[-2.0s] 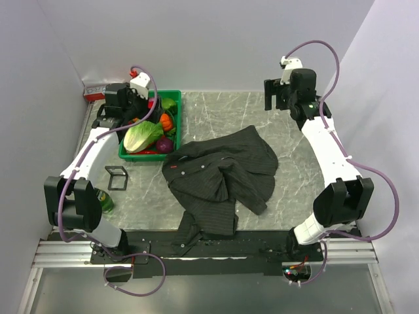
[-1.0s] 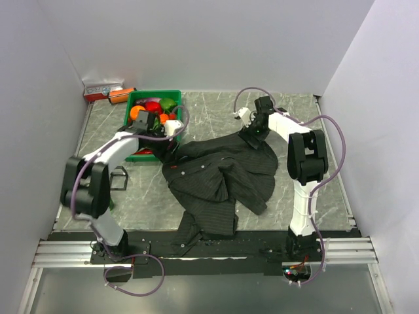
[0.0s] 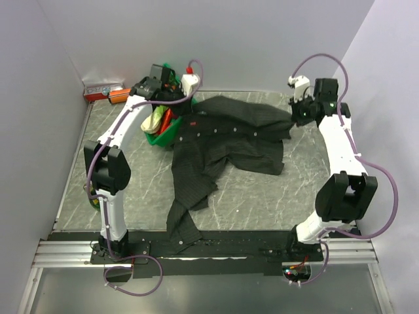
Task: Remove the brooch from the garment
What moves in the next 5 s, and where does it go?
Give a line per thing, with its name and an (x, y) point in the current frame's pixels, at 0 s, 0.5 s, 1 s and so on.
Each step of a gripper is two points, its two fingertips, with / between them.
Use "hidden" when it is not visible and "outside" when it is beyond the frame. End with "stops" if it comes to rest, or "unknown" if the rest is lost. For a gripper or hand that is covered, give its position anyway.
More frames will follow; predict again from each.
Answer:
dark pinstriped shirt: (219, 147) (213, 167) (206, 170) (205, 171) (215, 169) (222, 168) (222, 168) (219, 168) (224, 169) (234, 170) (236, 172)
round teal brooch: (202, 113) hidden hidden hidden (204, 148) (207, 145) (206, 146) (202, 149) (211, 150) (226, 147) (231, 148)
green crate of vegetables: (164, 108) (150, 125) (136, 135) (137, 133) (144, 130) (150, 128) (148, 128) (140, 132) stops
robot's left gripper: (191, 112)/(192, 113) (176, 150)/(176, 150) (164, 157)/(164, 158) (158, 157)/(160, 165) (172, 125)/(180, 142) (176, 154)/(183, 167) (198, 118)/(205, 124) (175, 140)/(181, 143) (148, 143)/(155, 148) (179, 138)/(188, 147) (179, 151)/(188, 160)
robot's right gripper: (292, 120)/(292, 120) (286, 143)/(286, 143) (274, 144)/(274, 144) (273, 145)/(273, 145) (282, 139)/(282, 139) (306, 131)/(306, 131) (301, 137)/(301, 137) (302, 132)/(302, 132) (312, 136)/(312, 136) (332, 133)/(332, 133) (282, 137)/(296, 130)

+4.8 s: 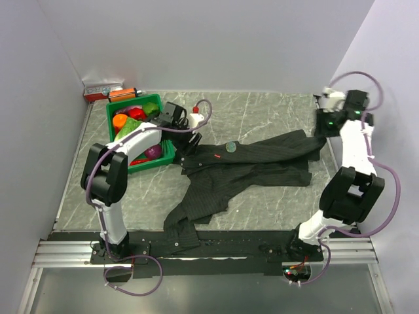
dark pinstriped shirt: (236, 171) (238, 173) (238, 173) (238, 173) (231, 169) (219, 155) (221, 161) (222, 166) (223, 169) stops
round teal brooch: (231, 147) (232, 149) (232, 150) (232, 150) (228, 138) (234, 114) hidden hidden hidden hidden hidden
green crate of vegetables: (140, 133) (131, 133) stops
robot's left gripper: (186, 145)/(194, 154) (164, 153)/(175, 161) (164, 150)/(175, 157) (164, 139)/(176, 145) (160, 142)/(173, 148) (160, 137)/(173, 143) stops
robot's right gripper: (311, 134)/(323, 133) (237, 152)/(243, 138) (212, 139)/(213, 137) (211, 126)/(220, 110) (206, 147)/(206, 146) (216, 96)/(216, 96) (258, 160)/(263, 151) (230, 133)/(235, 124) (227, 141)/(233, 135) (229, 149)/(230, 148) (227, 99)/(229, 97)

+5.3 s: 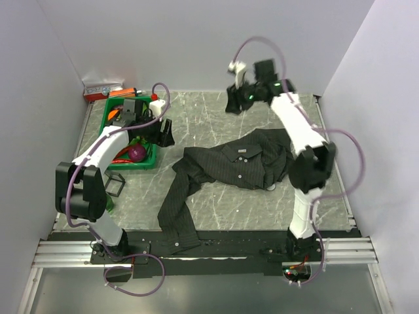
dark pinstriped shirt: (224, 172) (224, 172) (224, 172) (236, 148) (254, 122) (257, 141) (255, 145) (245, 135) (233, 125) (238, 159) (232, 162)
round teal brooch: hidden hidden hidden hidden (268, 128) (274, 152) (272, 159) hidden hidden hidden hidden
robot's left gripper: (161, 137)/(174, 143) (160, 141)/(173, 147) (160, 141)/(173, 147) (161, 133)/(174, 139) (165, 123)/(177, 130) (205, 144)/(212, 154) (221, 140)/(227, 148) (214, 143)/(214, 143) (174, 77)/(174, 77) (178, 141)/(178, 141) (182, 162)/(182, 162)
robot's right gripper: (225, 113)/(232, 106) (223, 152)/(230, 147) (227, 154)/(227, 154) (228, 92)/(228, 91) (294, 29)/(295, 29) (307, 108)/(307, 107) (305, 109)/(305, 109) (302, 103)/(302, 103) (329, 80)/(330, 80) (302, 147)/(303, 147) (289, 166)/(297, 165)

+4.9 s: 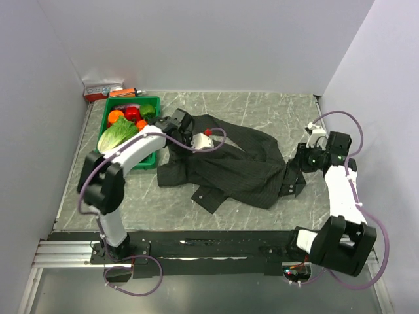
dark pinstriped shirt: (232, 162) (233, 163) (233, 163) (233, 163) (234, 160) (239, 156) (239, 157) (239, 158) (239, 158) (239, 157) (240, 152)
robot's left gripper: (182, 160)/(182, 160) (193, 149)/(193, 149) (193, 152)/(193, 152) (193, 152)/(193, 152) (192, 152)/(192, 152) (188, 139)/(188, 139) (182, 155)/(187, 163) (172, 158)/(178, 167) (170, 167)/(176, 174) (169, 172)/(171, 175) (172, 176)/(172, 176)
robot's right gripper: (290, 164)/(296, 164) (289, 178)/(298, 171) (276, 197)/(283, 192) (273, 197)/(278, 195) (272, 188)/(272, 188) (288, 106)/(288, 106) (282, 127)/(282, 127) stops

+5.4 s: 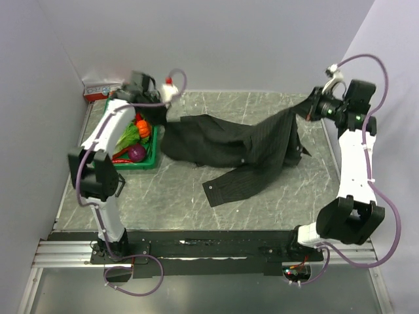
dark pinstriped shirt: (240, 148) (239, 96) (223, 112) (228, 158) (232, 194) (232, 179) (232, 172) stops
robot's left gripper: (165, 124)/(165, 124) (131, 55)/(131, 55) (92, 38)/(92, 38) (120, 70)/(120, 70) (174, 134)/(174, 134) (177, 119)/(177, 119) (169, 105)/(177, 115) (192, 116)/(200, 128) (240, 191)/(238, 205) (254, 221)/(249, 233) (262, 227)/(258, 238)
robot's right gripper: (292, 108)/(292, 108) (343, 58)/(343, 58) (341, 83)/(341, 83) (340, 92)/(340, 92) (301, 134)/(301, 134) (303, 120)/(303, 120) (292, 116)/(303, 115) (278, 179)/(285, 173) (291, 150)/(299, 148) (290, 147)/(298, 145) (290, 146)/(299, 145)

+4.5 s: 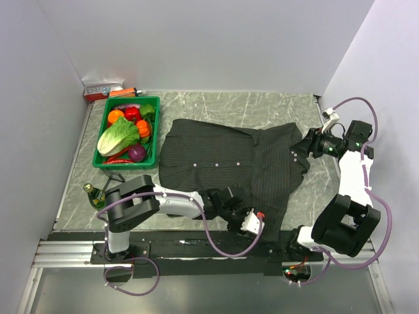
dark pinstriped shirt: (232, 172) (232, 172) (231, 169) (231, 164) (231, 164) (231, 164) stops
robot's left gripper: (254, 222)/(249, 234) (262, 227)/(258, 236) (259, 222)/(259, 222) (255, 100)/(255, 100) (240, 95)/(240, 95) (267, 104)/(267, 104) (256, 134)/(260, 147) (237, 156)/(241, 166) (234, 178)/(239, 182) (229, 175)/(234, 176) (229, 174)/(234, 176)
robot's right gripper: (290, 147)/(298, 145) (290, 146)/(299, 144) (293, 141)/(301, 140) (304, 126)/(315, 126) (301, 124)/(311, 125) (297, 125)/(307, 126) (289, 131)/(299, 130) (267, 172)/(273, 166) (258, 188)/(262, 182) (257, 194)/(260, 184) (257, 192)/(259, 182)

